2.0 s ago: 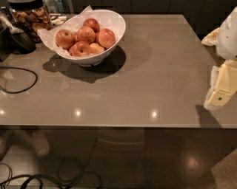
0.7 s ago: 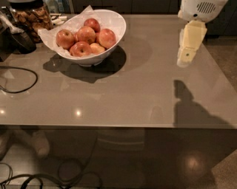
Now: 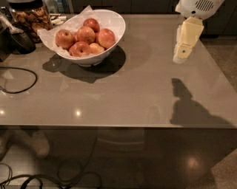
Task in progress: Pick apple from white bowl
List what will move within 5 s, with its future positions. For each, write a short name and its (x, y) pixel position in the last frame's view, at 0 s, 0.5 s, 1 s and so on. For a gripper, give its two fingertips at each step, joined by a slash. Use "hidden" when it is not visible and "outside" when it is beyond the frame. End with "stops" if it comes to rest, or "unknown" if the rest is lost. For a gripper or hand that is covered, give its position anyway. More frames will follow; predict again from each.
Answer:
robot gripper: (178, 61)/(177, 10) (165, 52)/(164, 5) (156, 46)/(155, 2) (150, 43)/(149, 0) (143, 40)/(141, 1) (136, 36)/(132, 2) (131, 34)/(127, 0) (126, 33)/(121, 0) (122, 32)/(116, 1) (117, 33)/(111, 2) (116, 37)/(109, 7)

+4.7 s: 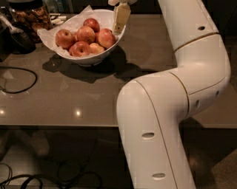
robot gripper: (116, 34)/(110, 3) (115, 38)/(109, 8) (115, 41)/(109, 12) (116, 43)/(110, 16) (114, 40)/(108, 18) (112, 40)/(106, 17) (111, 39)/(104, 15) (110, 39)/(102, 14) (110, 38)/(101, 14) (110, 39)/(101, 15) (111, 41)/(102, 17)

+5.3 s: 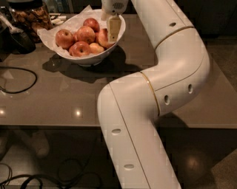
robot gripper: (112, 42)/(103, 20) (112, 43)/(104, 22) (112, 44)/(104, 23) (112, 45)/(104, 24) (111, 45)/(103, 25) (111, 46)/(103, 27) (110, 47)/(103, 28) (109, 48)/(102, 30) (109, 49)/(103, 31) stops

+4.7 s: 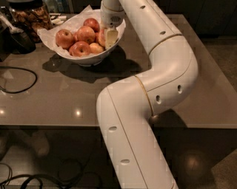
red apple: (107, 38) (107, 38) (107, 37) (107, 36) (106, 34) (102, 30) (97, 24) (91, 19) (86, 13) (81, 11) (76, 13)
robot gripper: (109, 50)/(103, 32) (109, 50)/(104, 33) (109, 49)/(104, 33) (108, 47)/(105, 33) (107, 45)/(104, 31) (103, 42)/(100, 26) (98, 37)/(95, 21) (93, 32)/(90, 15) (88, 27)/(85, 9) (83, 26)/(80, 6) (79, 28)/(76, 7)

